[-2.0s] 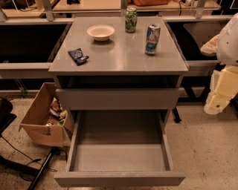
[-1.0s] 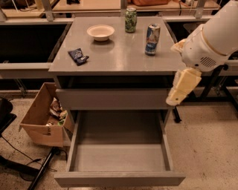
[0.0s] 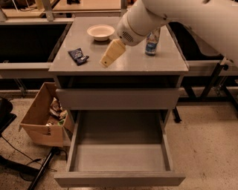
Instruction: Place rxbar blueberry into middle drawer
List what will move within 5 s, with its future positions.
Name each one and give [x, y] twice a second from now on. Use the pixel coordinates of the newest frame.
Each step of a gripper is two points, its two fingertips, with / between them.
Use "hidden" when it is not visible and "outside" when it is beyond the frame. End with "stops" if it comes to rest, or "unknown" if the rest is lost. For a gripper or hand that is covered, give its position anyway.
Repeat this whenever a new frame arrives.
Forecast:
dark blue rxbar blueberry bar: [78, 57] [78, 57] [78, 57] [78, 57] [78, 57] [78, 57] [78, 57] [78, 57] [78, 57] [79, 57] [84, 51]
robot gripper with yellow fingers: [103, 65]/[120, 33] [97, 64]/[117, 34] [88, 59]/[113, 33] [74, 55]/[106, 34] [65, 56]/[102, 39] [64, 61]/[100, 46] [65, 66]/[97, 53] [66, 63]/[92, 53] [73, 60]/[85, 55] [73, 60]/[85, 54] [78, 53]/[91, 48]

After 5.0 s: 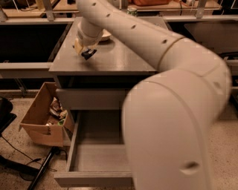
dark blue rxbar blueberry bar: [84, 51] [97, 44] [118, 56] [126, 74] [135, 92] [139, 110] [134, 128] [138, 139] [140, 147] [140, 147] [139, 150]
robot gripper with yellow fingers: [78, 53]/[91, 48] [90, 47]/[101, 41] [112, 61]/[119, 52] [120, 79]/[126, 70] [129, 96]/[133, 88] [133, 114]/[136, 106] [129, 131]/[133, 124] [133, 142]/[136, 136] [136, 149]/[139, 144] stops

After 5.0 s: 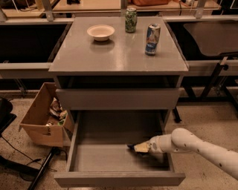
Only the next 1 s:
dark blue rxbar blueberry bar: [139, 150] [139, 158] [139, 157]
robot gripper with yellow fingers: [135, 149]/[139, 145] [134, 153]/[147, 142] [141, 159]/[156, 144]

